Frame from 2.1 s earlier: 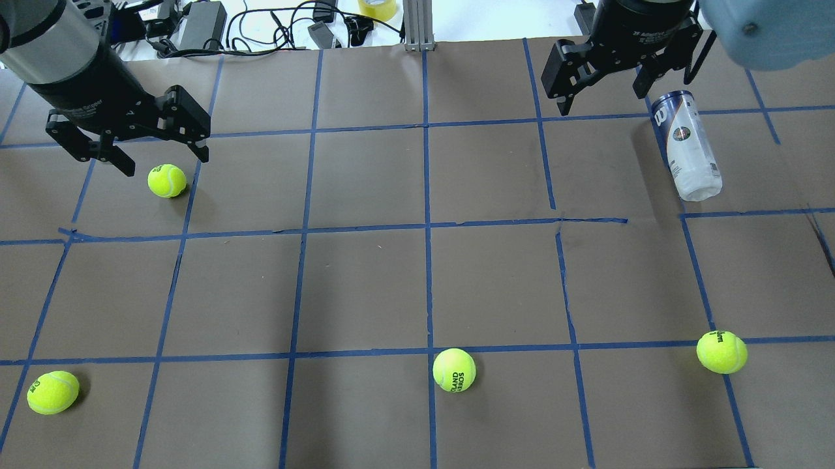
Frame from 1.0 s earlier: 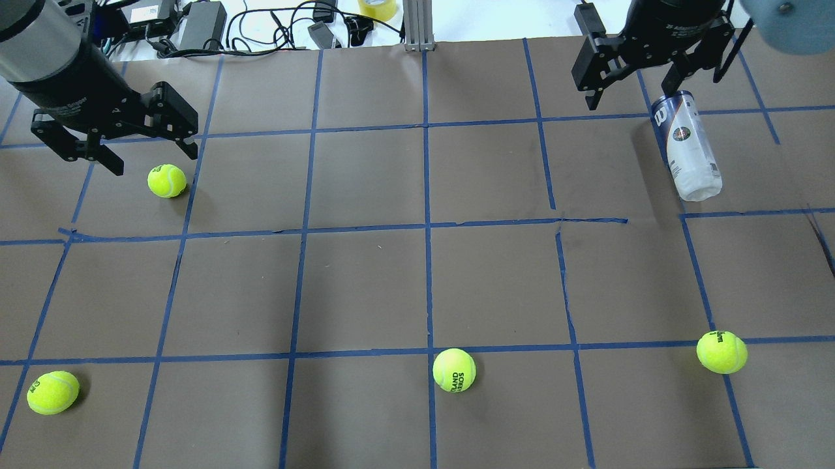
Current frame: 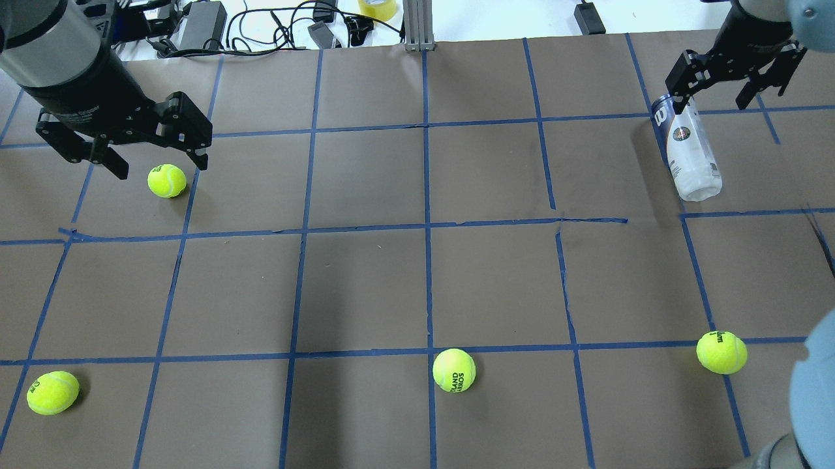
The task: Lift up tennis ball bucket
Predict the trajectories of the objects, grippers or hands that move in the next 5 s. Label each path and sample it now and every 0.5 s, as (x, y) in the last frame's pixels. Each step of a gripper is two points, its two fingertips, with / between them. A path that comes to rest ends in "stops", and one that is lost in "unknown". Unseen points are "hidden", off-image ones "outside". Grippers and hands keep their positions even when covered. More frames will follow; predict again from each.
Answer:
white and blue tennis ball can: (686, 146) (686, 146) (686, 146) (686, 146) (686, 146) (686, 146) (686, 146) (684, 146) (685, 142) (656, 133) (606, 122)
robot's right gripper: (678, 110)/(737, 106) (669, 131)/(719, 126) (670, 143)/(717, 139) (665, 151)/(712, 148) (663, 156)/(708, 153) (661, 157)/(707, 155) (661, 158)/(705, 155) (659, 157)/(700, 155) (663, 152)/(700, 150) (659, 144)/(692, 141) (600, 137)/(629, 126)

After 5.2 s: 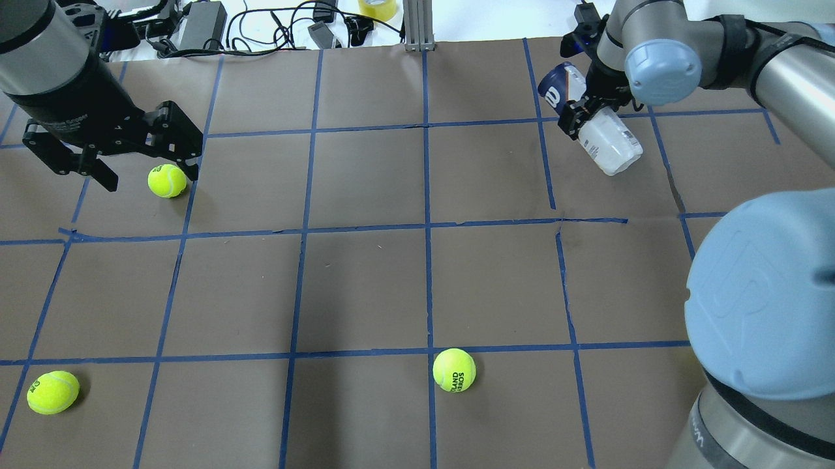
white and blue tennis ball can: (590, 119) (510, 125) (436, 137) (388, 162) (362, 186) (352, 199) stops
robot's left gripper: (119, 186)/(193, 175) (110, 182)/(184, 171) (76, 178)/(149, 176) (71, 180)/(141, 179) (62, 182)/(133, 179) (60, 182)/(132, 180) (61, 183)/(132, 180) (61, 182)/(132, 179) (65, 181)/(136, 178) (80, 179)/(147, 175) (123, 165)/(180, 159)
robot's right gripper: (573, 137)/(600, 124) (493, 139)/(515, 119) (427, 156)/(444, 129) (388, 181)/(400, 151) (359, 209)/(366, 177) (355, 218)/(361, 184) (355, 231)/(363, 191) (354, 230)/(363, 189) (354, 210)/(364, 168) (406, 169)/(424, 127) (501, 141)/(529, 104)

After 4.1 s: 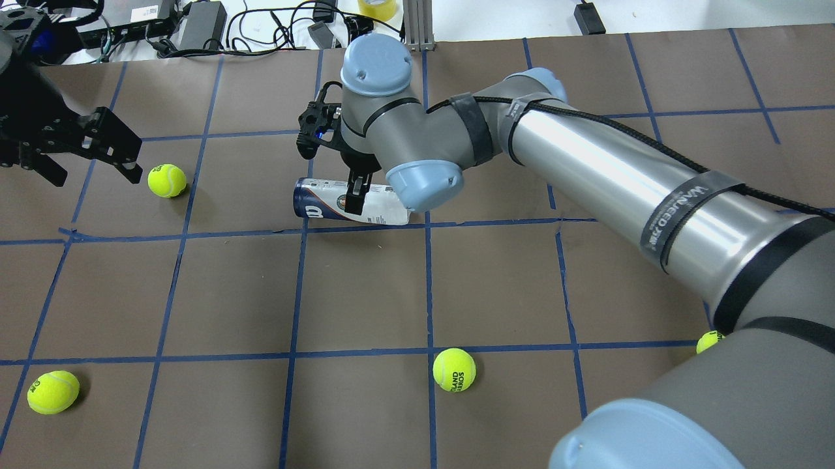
white and blue tennis ball can: (352, 205) (352, 205) (352, 205) (352, 205) (352, 205) (352, 205) (352, 205) (353, 205) (355, 198) (349, 179) (330, 158)
robot's left gripper: (66, 181)/(136, 178) (82, 178)/(149, 174) (132, 163)/(187, 157) (207, 161)/(247, 152) (248, 167)/(280, 154) (271, 179)/(299, 164) (290, 197)/(317, 181) (301, 205)/(326, 190) (312, 195)/(319, 191) (312, 159)/(317, 155) (314, 119)/(314, 119)
robot's right gripper: (356, 207)/(367, 164) (415, 165)/(434, 123) (511, 139)/(540, 103) (559, 131)/(599, 100) (574, 130)/(629, 107) (586, 131)/(653, 118) (586, 128)/(659, 123) (585, 135)/(658, 131) stops

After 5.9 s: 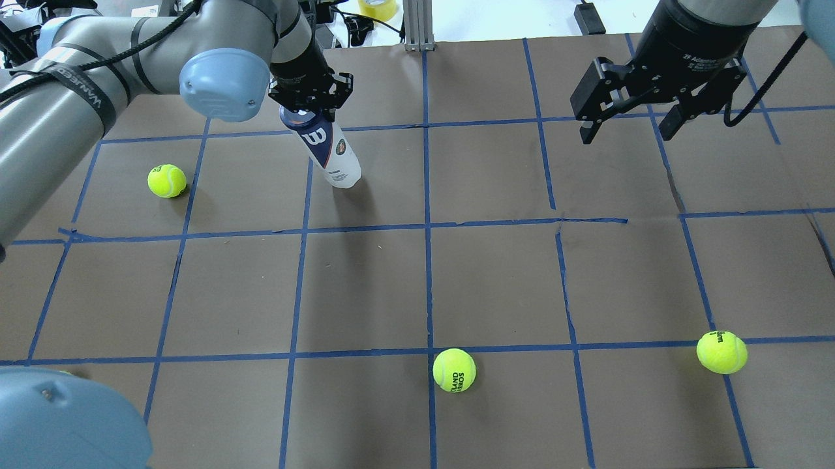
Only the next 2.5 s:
robot's left gripper: (328, 118)/(328, 118) (323, 125)/(347, 124) (305, 110)/(357, 106) (262, 101)/(321, 93) (176, 110)/(241, 107) (148, 145)/(216, 146)
robot's right gripper: (587, 138)/(659, 135) (595, 131)/(670, 128) (591, 114)/(666, 111) stops

